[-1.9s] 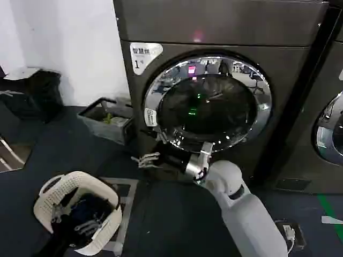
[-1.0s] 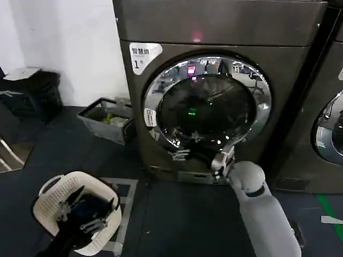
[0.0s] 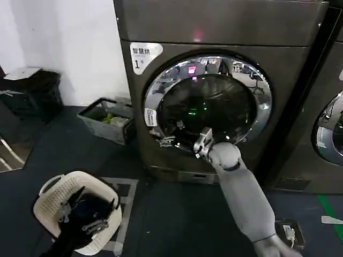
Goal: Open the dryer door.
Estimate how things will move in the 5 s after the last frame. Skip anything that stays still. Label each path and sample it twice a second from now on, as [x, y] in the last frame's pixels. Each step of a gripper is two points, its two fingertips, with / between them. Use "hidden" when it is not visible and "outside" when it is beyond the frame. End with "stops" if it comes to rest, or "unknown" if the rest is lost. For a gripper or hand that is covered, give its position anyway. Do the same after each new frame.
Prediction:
round chrome-rimmed dryer door: [207, 104] [207, 104] [207, 105] [206, 108] [205, 113] [203, 117] [201, 122] [205, 128] [212, 134] [219, 140] [231, 148]
robot's left gripper: [88, 186]/[112, 195] [88, 186]/[113, 195] [91, 186]/[115, 196] [91, 186]/[115, 196] [91, 186]/[115, 195] [80, 182]/[103, 188] [84, 172]/[105, 179] [98, 165]/[117, 174] [118, 162]/[132, 174] [137, 158]/[148, 172] [161, 160]/[171, 176]
robot's right gripper: [149, 126]/[162, 115] [144, 128]/[156, 116] [140, 130]/[151, 118] [137, 135]/[148, 123] [137, 147]/[146, 131] [138, 159]/[144, 139] [143, 173]/[147, 150] [153, 191]/[153, 165] [169, 208]/[165, 179] [192, 209]/[188, 180] [225, 197]/[225, 171]

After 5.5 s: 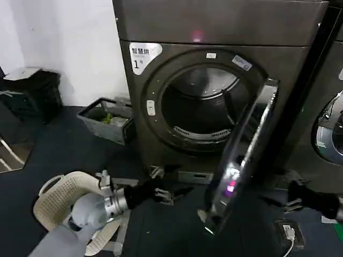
round chrome-rimmed dryer door: [243, 155] [258, 161] [275, 166] [295, 168] [306, 167] [315, 163] [317, 160] [318, 158] stops
robot's left gripper: [179, 164]/[188, 181] [201, 169]/[210, 189] [228, 177]/[237, 200] [257, 186]/[267, 212] [281, 189]/[293, 217] [310, 185]/[324, 214] [320, 178]/[336, 205] [294, 167]/[307, 190] [293, 165]/[306, 188] [314, 149]/[332, 177] [311, 154]/[329, 185]
robot's right gripper: [269, 186]/[275, 164] [332, 166]/outside outside outside outside outside outside outside outside outside outside

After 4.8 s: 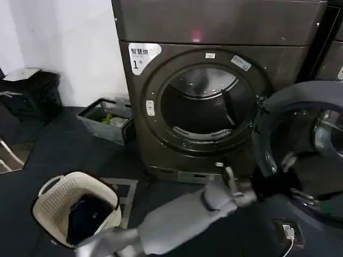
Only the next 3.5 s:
robot's left gripper: [327, 154]/outside [273, 155]/[286, 183] [220, 160]/[227, 183] [172, 170]/[175, 191] [132, 181]/[131, 201] [93, 182]/[90, 203] [70, 183]/[65, 203] [64, 180]/[59, 200]

